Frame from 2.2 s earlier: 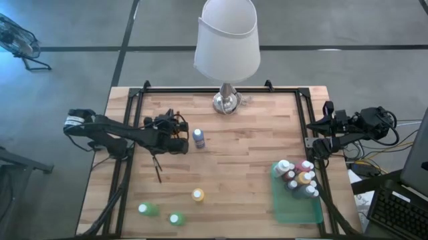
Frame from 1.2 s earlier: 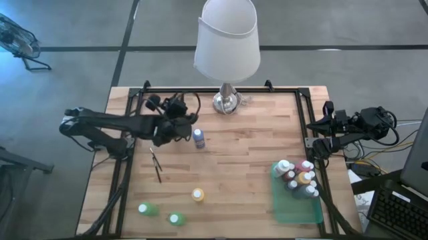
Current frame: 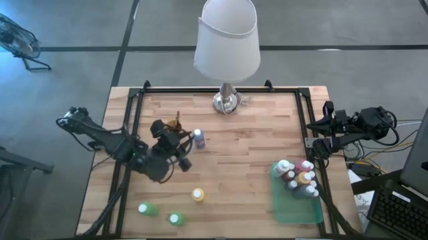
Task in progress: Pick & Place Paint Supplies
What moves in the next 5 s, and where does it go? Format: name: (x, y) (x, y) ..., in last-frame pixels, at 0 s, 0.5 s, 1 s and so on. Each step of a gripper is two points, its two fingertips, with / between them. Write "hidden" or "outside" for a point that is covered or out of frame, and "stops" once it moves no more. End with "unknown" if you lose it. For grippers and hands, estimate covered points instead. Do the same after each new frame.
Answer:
robot's left gripper: (192, 131)/(195, 135) (180, 150)/(183, 153) (163, 163)/(167, 165) (154, 159)/(158, 160) (146, 157)/(153, 156) (148, 150)/(157, 149) (146, 147)/(154, 145) (146, 147)/(154, 144) (148, 146)/(152, 145) stops

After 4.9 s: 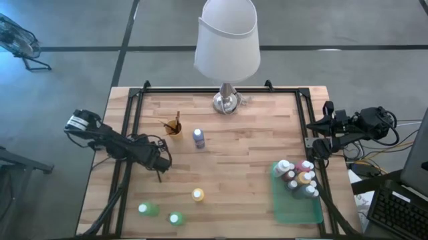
thin brown paintbrush: hidden hidden hidden hidden (151, 162) (152, 162) (155, 163) (158, 166) (158, 158) (163, 136) (165, 121)
black-handled paintbrush: (157, 170) (157, 170) (157, 170) (155, 171) (139, 180) stops
robot's left gripper: (148, 147)/(151, 146) (148, 148)/(151, 147) (149, 149)/(152, 148) (150, 148)/(150, 148) (152, 146)/(152, 146) (155, 146)/(155, 146) (159, 146)/(159, 146) (165, 151)/(165, 151) (169, 147)/(169, 147) (174, 122)/(174, 122) (169, 107)/(169, 107)

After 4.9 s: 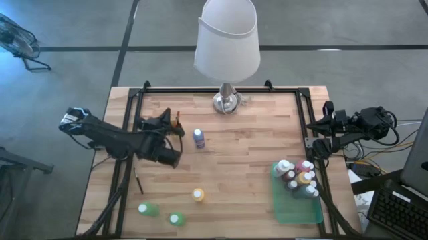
thin brown paintbrush: (165, 122) (165, 116) (165, 112) (167, 115) (168, 118) (170, 122) (171, 124) (171, 126) (171, 127) hidden (171, 127)
robot's left gripper: (170, 109)/(170, 109) (167, 102)/(167, 102) (165, 95)/(165, 95) (167, 100)/(167, 100) (168, 105)/(168, 105) (170, 107)/(170, 107) (171, 109)/(173, 109) (170, 101)/(173, 101) (182, 97)/(185, 99) (196, 105)/(198, 108) (215, 128)/(217, 131)

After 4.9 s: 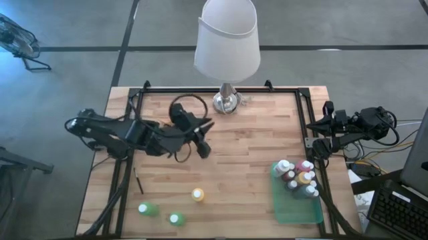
robot's left gripper: (211, 118)/(214, 121) (200, 152)/(202, 154) (174, 162)/(177, 163) (151, 169)/(155, 169) (137, 171)/(143, 170) (136, 169)/(143, 167) (134, 170)/(141, 168) (133, 171)/(140, 168) (132, 170)/(139, 168) (132, 171)/(138, 169) (137, 170)/(143, 168)

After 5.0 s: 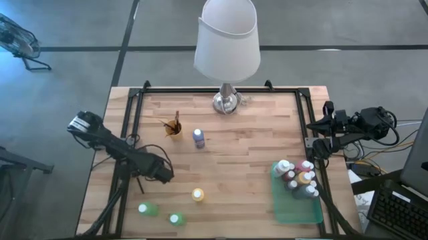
black-handled paintbrush: (138, 181) (138, 181) (140, 180) (142, 180) (145, 180) (152, 179) stops
robot's left gripper: (137, 171)/(143, 169) (129, 177)/(135, 175) (130, 180)/(135, 178) (132, 182)/(137, 181) (136, 181)/(141, 180) (144, 179)/(149, 178) (137, 175)/(143, 174) (147, 160)/(153, 158) (148, 160)/(154, 158) (147, 160)/(153, 159) (148, 165)/(153, 164)

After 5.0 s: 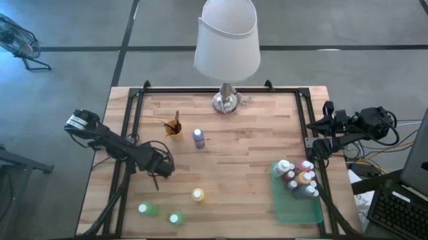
robot's left gripper: (148, 165)/(153, 164) (147, 168)/(153, 167) (148, 166)/(153, 165) (148, 165)/(152, 164) (150, 165)/(150, 164) (150, 165)/(151, 165) (153, 164)/(153, 164) (165, 156)/(166, 156) (177, 149)/(177, 149) (185, 137)/(185, 138) (181, 123)/(182, 124)

